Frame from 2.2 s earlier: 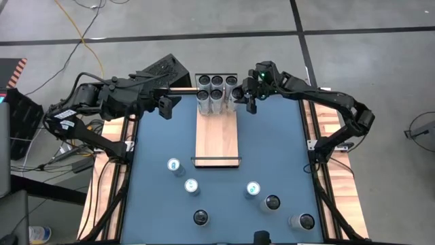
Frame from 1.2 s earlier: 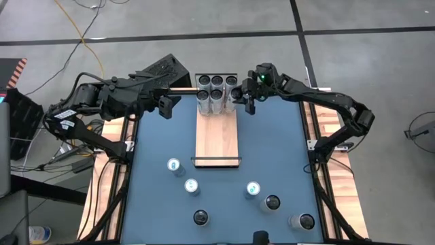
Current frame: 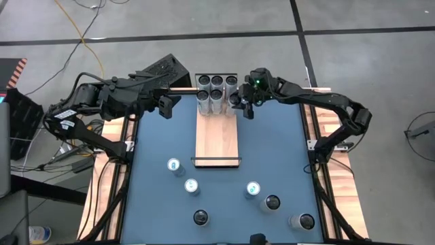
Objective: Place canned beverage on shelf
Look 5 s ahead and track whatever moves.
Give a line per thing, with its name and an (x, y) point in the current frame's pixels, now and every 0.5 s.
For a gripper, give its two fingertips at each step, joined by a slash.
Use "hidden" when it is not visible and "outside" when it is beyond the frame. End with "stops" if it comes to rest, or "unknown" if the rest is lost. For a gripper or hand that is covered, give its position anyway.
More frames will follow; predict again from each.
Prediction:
robot's left gripper: (170, 90)/(181, 96) (170, 90)/(181, 96) (170, 90)/(181, 96) (170, 90)/(181, 96) (169, 90)/(181, 96) (169, 92)/(181, 100) (169, 90)/(180, 98) (168, 88)/(180, 96) (156, 70)/(166, 81) (121, 54)/(130, 60) (116, 63)/(129, 70)
robot's right gripper: (232, 105)/(233, 95) (232, 104)/(233, 94) (231, 105)/(233, 92) (231, 102)/(233, 88) (239, 100)/(240, 85) (248, 112)/(248, 111) (237, 107)/(237, 107) (241, 100)/(241, 100) (269, 83)/(269, 83) (329, 88)/(329, 88) (326, 89)/(326, 89)

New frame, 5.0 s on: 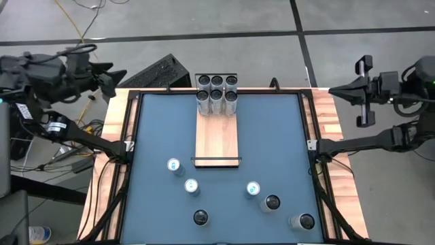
robot's left gripper: (116, 63)/(129, 70) (131, 66)/(144, 73) (138, 61)/(149, 68) (139, 63)/(150, 69) (141, 63)/(151, 70) (146, 65)/(157, 73) (169, 106)/(178, 119) (156, 116)/(165, 134) (149, 144)/(156, 163) (155, 138)/(158, 153) (153, 132)/(156, 148)
robot's right gripper: (326, 89)/(326, 89) (325, 94)/(325, 94) (323, 98)/(323, 98) (322, 99)/(322, 99) (320, 101)/(320, 101) (313, 98)/(313, 98) (303, 108)/(303, 104) (279, 140)/(273, 131) (253, 156)/(248, 146) (264, 167)/(262, 157) (275, 181)/(276, 173)

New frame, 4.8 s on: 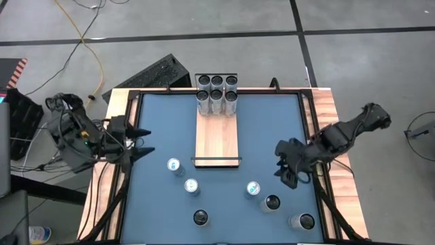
robot's left gripper: (153, 134)/(156, 150) (154, 136)/(156, 152) (139, 110)/(141, 121) (134, 102)/(137, 110) (138, 105)/(142, 113) (138, 106)/(142, 114) (139, 109)/(143, 118) stops
robot's right gripper: (275, 175)/(277, 166) (271, 184)/(272, 176) (267, 171)/(264, 159) (298, 148)/(294, 137) (289, 164)/(288, 155) (278, 180)/(276, 168) (274, 200)/(271, 180) (275, 210)/(271, 189) (271, 212)/(268, 191) (272, 213)/(269, 193) (271, 209)/(270, 193)

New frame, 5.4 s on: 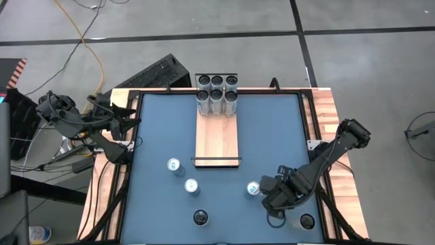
robot's left gripper: (138, 111)/(143, 120) (138, 111)/(143, 120) (138, 111)/(143, 119) (138, 109)/(142, 117) (137, 109)/(142, 117) (137, 108)/(142, 117) (137, 108)/(142, 116) (134, 102)/(140, 109) stops
robot's right gripper: (273, 197)/(275, 187) (278, 182)/(284, 174) (271, 142)/(279, 137) (259, 124)/(268, 121) (251, 123)/(261, 118) (248, 122)/(259, 114) (264, 123)/(266, 107) (263, 124)/(260, 108) (261, 124)/(254, 112) (260, 123)/(252, 111) (258, 125)/(251, 114)

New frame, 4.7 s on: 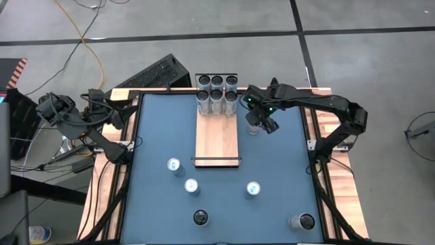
robot's right gripper: (258, 125)/(250, 113) (258, 124)/(253, 115) (257, 120)/(261, 111) (256, 121)/(262, 112) (254, 120)/(258, 108) (255, 121)/(253, 108) (255, 118)/(255, 106) (254, 116)/(261, 108) (254, 116)/(262, 110) (255, 122)/(259, 113) (253, 124)/(255, 110)

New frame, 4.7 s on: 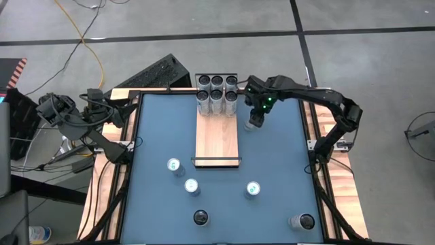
robot's right gripper: (252, 122)/(257, 113) (253, 125)/(252, 110) (252, 122)/(248, 108) (255, 121)/(245, 108) (254, 124)/(247, 112) (254, 124)/(250, 115) (258, 126)/(261, 116) (245, 126)/(249, 116) (227, 131)/(230, 120) stops

